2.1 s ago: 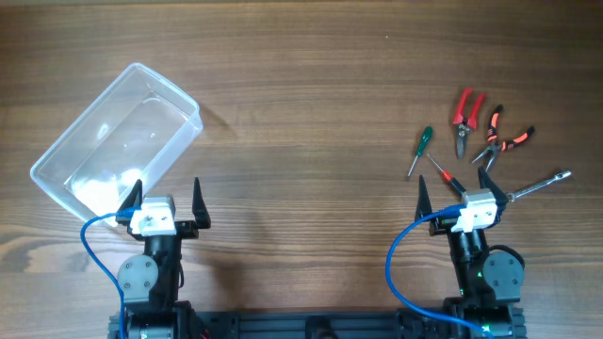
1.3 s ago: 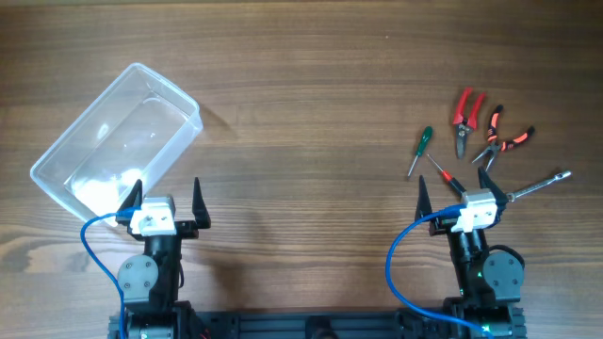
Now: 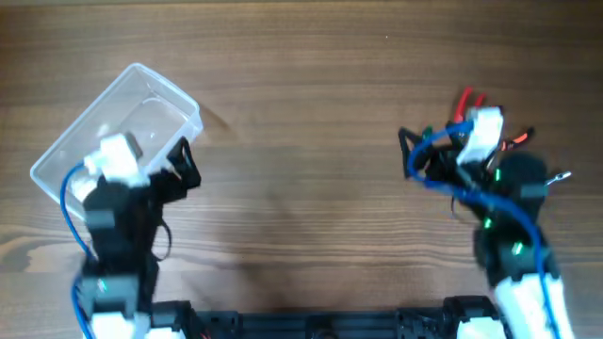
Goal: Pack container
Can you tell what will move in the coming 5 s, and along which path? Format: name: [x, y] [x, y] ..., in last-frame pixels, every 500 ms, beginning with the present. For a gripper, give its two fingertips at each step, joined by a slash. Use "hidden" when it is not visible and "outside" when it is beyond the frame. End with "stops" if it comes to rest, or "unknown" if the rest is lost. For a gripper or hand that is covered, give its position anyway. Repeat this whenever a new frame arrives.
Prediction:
clear plastic container: [117, 144] [117, 144] [119, 144] [123, 140] [129, 130] [159, 117] [269, 133] [291, 135] [292, 133] stops
robot's left gripper: [136, 158]/[184, 144] [73, 168]/[119, 131] [47, 211]/[77, 169] [66, 208]/[86, 181] [77, 191]/[78, 191] [107, 141]/[108, 140] [223, 114]/[223, 114] [205, 129]/[205, 129] [228, 133]/[237, 133] [206, 119]/[249, 121] [118, 114]/[171, 102]
robot's right gripper: [402, 133]/[445, 125] [397, 141]/[441, 139] [400, 151]/[444, 150] [400, 151]/[444, 150] [400, 151]/[444, 151] [409, 145]/[455, 149] [432, 122]/[483, 130] [431, 128]/[483, 137] [431, 129]/[483, 138] [431, 132]/[483, 139] [425, 102]/[471, 123]

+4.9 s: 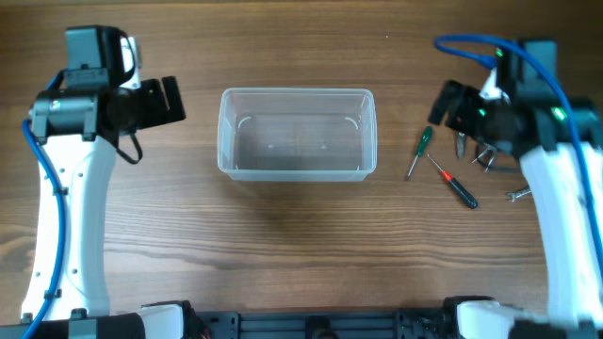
green screwdriver: [420, 151] [420, 151] [420, 151] [420, 151] [420, 148] [421, 132] [418, 94] hidden [318, 146] stops
robot's left gripper: [126, 109]/[180, 99] [117, 117]/[170, 104] [117, 117]/[170, 104] [117, 117]/[170, 104] [117, 117]/[170, 104] [117, 117]/[170, 104] [117, 117]/[170, 104] [117, 119]/[170, 106] [117, 119]/[170, 106] [118, 121]/[171, 108] [122, 121]/[174, 108]
robot's right gripper: [436, 107]/[485, 128] [405, 130]/[445, 147] [402, 132]/[441, 147] [401, 136]/[440, 151] [413, 142]/[432, 150] [417, 146]/[421, 147] [380, 61]/[385, 59] [299, 137]/[300, 133] [295, 162]/[309, 135] [463, 86]/[529, 83] [449, 84]/[496, 93]

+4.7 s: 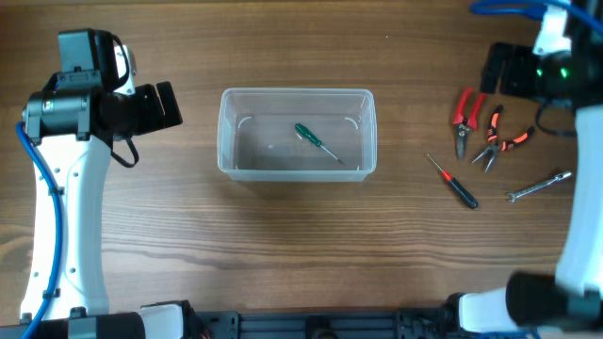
red-handled snips: [465, 121] [465, 121] [465, 121] [453, 118] [406, 103] [359, 89] [327, 94] [311, 123] [299, 144] stops
robot's right gripper: [485, 69]/[545, 79] [438, 93]/[481, 103] [430, 94]/[470, 103] [436, 104]/[458, 109] [446, 107]/[448, 107] [432, 72]/[436, 72] [276, 125]/[278, 121] [274, 148]/[278, 136] [356, 42]/[394, 26] [501, 89]/[535, 111] [474, 121]/[505, 138]

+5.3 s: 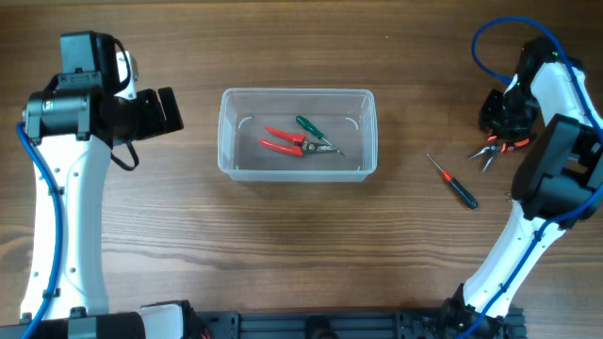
orange and black pliers: [500, 139] [427, 126] [353, 114] [322, 123] [308, 139] [304, 147] [301, 153] stops
robot's right gripper: [481, 127]/[497, 135] [481, 130]/[484, 132] [335, 87]/[337, 84] [308, 135]/[309, 132] [301, 150]/[299, 146] [299, 164]/[298, 161] [294, 157]/[291, 142] [402, 62]/[456, 38] [462, 186]/[523, 200] [438, 185]/[480, 167] [448, 193]/[480, 177]

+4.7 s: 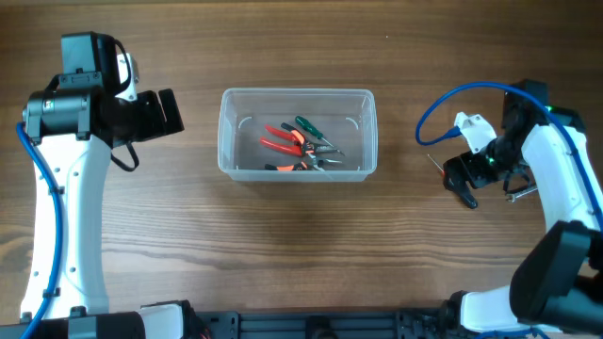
red and black screwdriver: [454, 183] [454, 183] [455, 182] [462, 163] [423, 124] [340, 119] [332, 148] stops
robot's right gripper: [447, 185]/[483, 170] [446, 200]/[476, 182] [454, 199]/[473, 186] [463, 187]/[467, 185] [452, 95]/[458, 93] [341, 124]/[341, 117] [333, 161]/[337, 134] [516, 46]/[574, 71] [560, 142]/[572, 188] [531, 160]/[541, 196] [535, 175]/[538, 186]

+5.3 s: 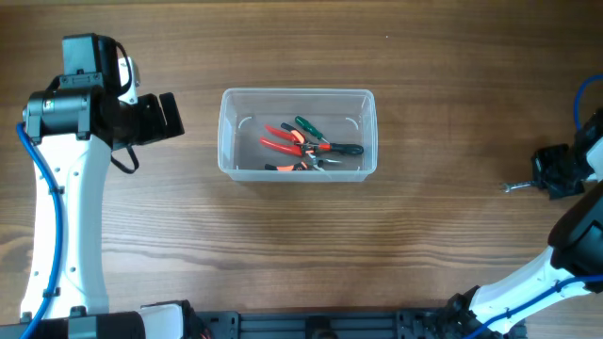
silver wrench: [537, 183] [456, 92] [344, 117] [301, 155] [299, 163] stops
robot's left gripper: [124, 134]/[176, 121] [76, 142]/[122, 114] [53, 156]/[93, 119] [55, 155]/[95, 118] [90, 131]/[138, 110] [116, 56]/[172, 60] [113, 138]/[174, 140] [129, 179]/[184, 179] [138, 200]/[191, 201] stops
robot's right gripper: [535, 180]/[536, 182] [498, 83]/[500, 84] [296, 126]/[296, 124] [294, 176]/[297, 139] [343, 73]/[387, 50] [459, 7]/[514, 9] [476, 97]/[533, 105] [457, 148]/[508, 157] [456, 150]/[512, 155] [459, 162]/[519, 161] [416, 179]/[467, 169]

